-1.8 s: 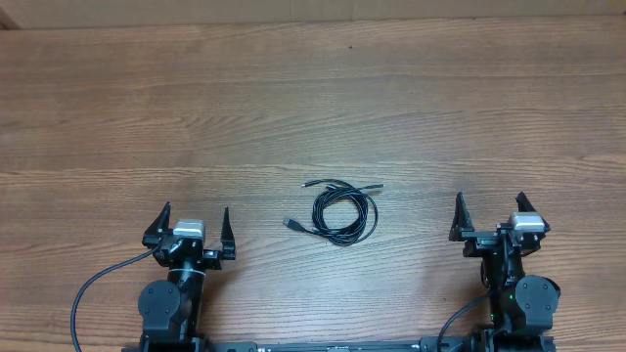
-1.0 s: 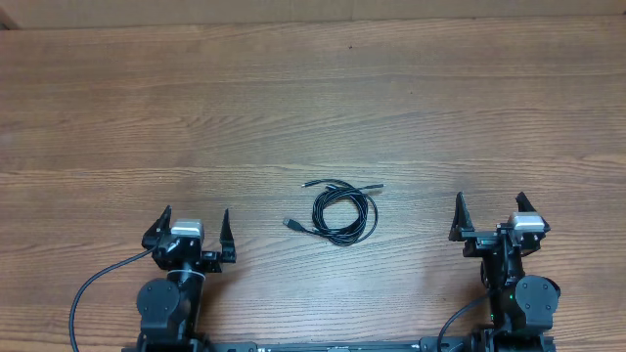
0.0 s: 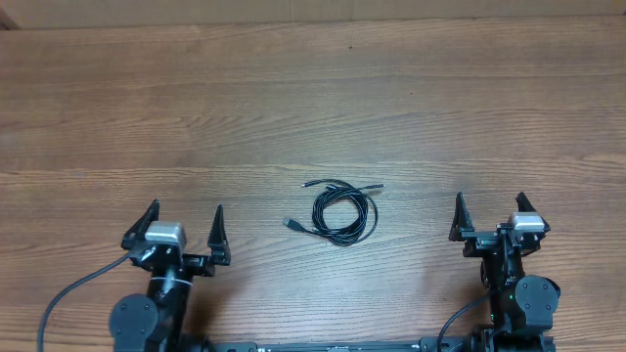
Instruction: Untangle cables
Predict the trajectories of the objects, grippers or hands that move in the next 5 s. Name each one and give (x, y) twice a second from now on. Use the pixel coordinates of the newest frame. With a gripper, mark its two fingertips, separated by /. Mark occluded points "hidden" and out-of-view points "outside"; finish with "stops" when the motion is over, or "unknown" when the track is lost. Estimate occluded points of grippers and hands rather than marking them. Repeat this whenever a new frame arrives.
coiled black cable bundle: (341, 211) (341, 211) (341, 211) (341, 211) (341, 211) (341, 211) (340, 211) (339, 209) (343, 200) (343, 184) (340, 172)
robot's left gripper: (161, 202)/(219, 206) (153, 189)/(214, 192) (213, 173)/(259, 179) (249, 182)/(299, 188) (270, 190)/(321, 196) (290, 187)/(337, 186) (306, 203)/(331, 201) (317, 207)/(319, 207) (321, 198)/(322, 198) (321, 178)/(321, 178) (317, 157)/(317, 157)

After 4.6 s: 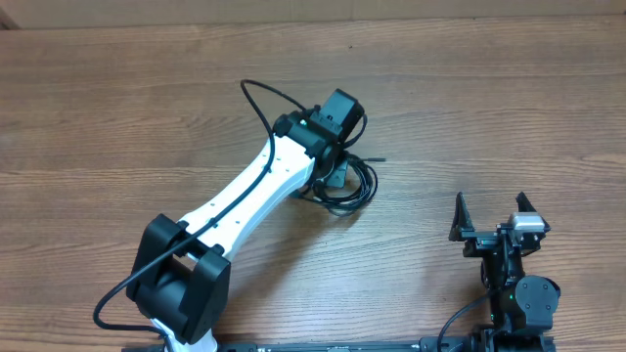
coiled black cable bundle: (343, 182) (340, 169) (336, 156) (333, 144) (333, 142) (334, 141) (329, 138) (320, 141) (329, 148) (350, 150) (370, 151)
robot's left gripper: (321, 175)/(321, 175) (315, 153)/(315, 153) (308, 148)/(309, 148) (301, 138)/(302, 138) (302, 138)/(302, 138) (303, 136)/(303, 136) (302, 145)/(302, 145) (296, 147)/(296, 147) (302, 145)/(302, 145) (308, 136)/(308, 136) (336, 146)/(337, 146)
robot's right gripper: (462, 195)/(517, 195) (462, 195)/(517, 195) (462, 195)/(517, 195) (462, 195)/(517, 195) (462, 195)/(517, 195) (462, 195)/(517, 195) (462, 195)/(517, 195) (442, 201)/(491, 192) (411, 229)/(429, 216) (418, 215)/(435, 208) (425, 200)/(433, 199)

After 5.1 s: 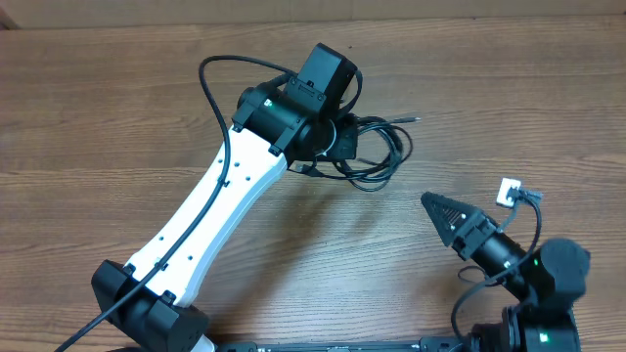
coiled black cable bundle: (375, 152) (383, 160) (390, 167) (387, 169) (383, 170) (401, 157) (404, 146) (401, 152) (407, 152) (400, 162) (367, 172)
robot's left gripper: (345, 146)/(345, 146) (369, 157)/(370, 157) (342, 145)/(375, 151) (361, 142)/(361, 142) (331, 147)/(372, 150) (335, 172)/(376, 169) (339, 177)/(385, 160) (360, 167)/(371, 161) (373, 145)/(373, 145) (365, 124)/(365, 124) (363, 128)/(363, 128)
robot's right gripper: (424, 195)/(431, 197) (405, 183)/(407, 186) (400, 180)/(400, 180) (400, 180)/(400, 180) (400, 180)/(400, 181) (406, 170)/(406, 170) (409, 159)/(409, 159) (405, 162)/(405, 162) (405, 168)/(405, 168) (402, 185)/(403, 187) (396, 197)/(403, 204)

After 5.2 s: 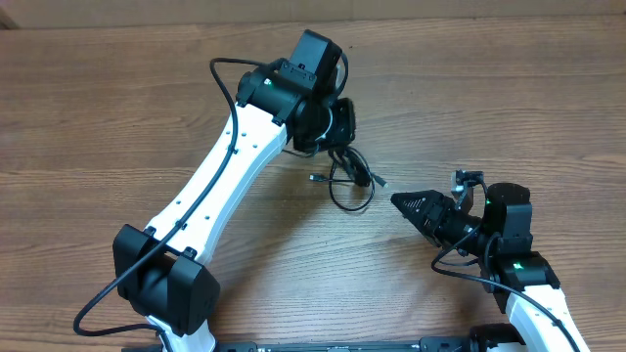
coiled black cable bundle: (349, 173) (337, 183) (325, 193) (318, 198) (318, 198) (323, 197) (344, 192) (348, 199) (347, 200) (339, 201) (322, 191)
robot's left gripper: (348, 139)/(348, 139) (287, 159)/(326, 154) (282, 163)/(315, 153) (294, 191)/(309, 183) (293, 206)/(302, 201) (297, 201)/(298, 201) (328, 188)/(329, 188) (288, 194)/(317, 190) (307, 208)/(333, 200) (321, 209)/(322, 208) (272, 166)/(306, 169)
robot's right gripper: (394, 199)/(404, 210) (393, 199)/(405, 212) (394, 199)/(407, 213) (397, 200)/(412, 216) (398, 201)/(412, 217) (397, 203)/(414, 217) (395, 205)/(416, 216) (393, 209)/(413, 223) stops

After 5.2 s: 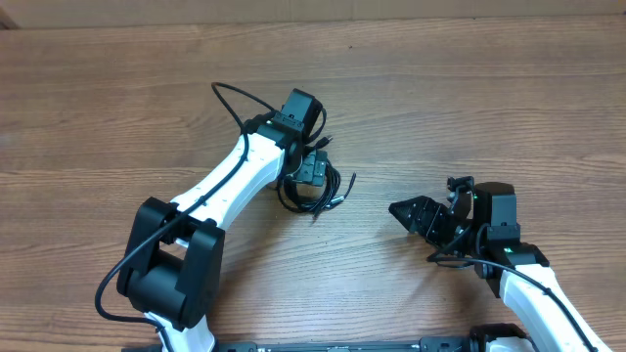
coiled black cable bundle: (313, 184) (313, 184) (313, 184) (329, 179) (344, 173) (356, 170) (352, 175) (348, 179) (345, 182) (355, 176) (366, 168)
robot's left gripper: (271, 169)/(315, 174) (279, 200)/(318, 177) (279, 221)/(298, 197) (290, 186)/(290, 186) (334, 172)/(334, 172) (333, 172)/(334, 172) (323, 174)/(323, 174) (323, 172)/(323, 172) (324, 172)/(324, 172) (340, 165)/(341, 165) (360, 152)/(360, 152)
robot's right gripper: (392, 209)/(413, 223) (392, 209)/(414, 224) (393, 209)/(415, 223) (388, 205)/(406, 217) (378, 195)/(389, 204) (357, 190)/(366, 190) (357, 187)/(366, 186) (360, 189)/(367, 192) (360, 195)/(367, 200) (361, 193)/(368, 198) (368, 191)/(369, 191)

